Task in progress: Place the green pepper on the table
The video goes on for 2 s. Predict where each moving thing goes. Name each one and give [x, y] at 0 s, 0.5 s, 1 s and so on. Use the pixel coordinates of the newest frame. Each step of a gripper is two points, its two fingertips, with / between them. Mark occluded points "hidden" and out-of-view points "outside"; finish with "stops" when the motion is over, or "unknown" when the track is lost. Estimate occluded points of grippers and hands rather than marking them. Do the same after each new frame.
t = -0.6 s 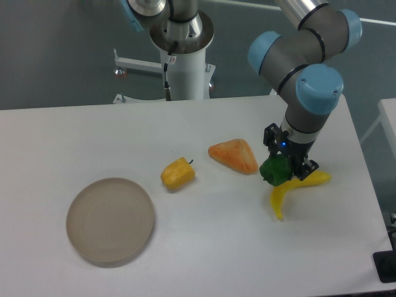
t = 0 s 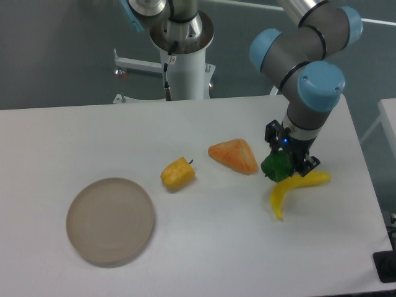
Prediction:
green pepper: [277, 166] [278, 134] [264, 129] [267, 128] [271, 128]
gripper: [283, 167]/[281, 165] [287, 132]/[285, 130] [269, 130]/[268, 128] [283, 134]/[268, 110] [297, 141]/[276, 119]

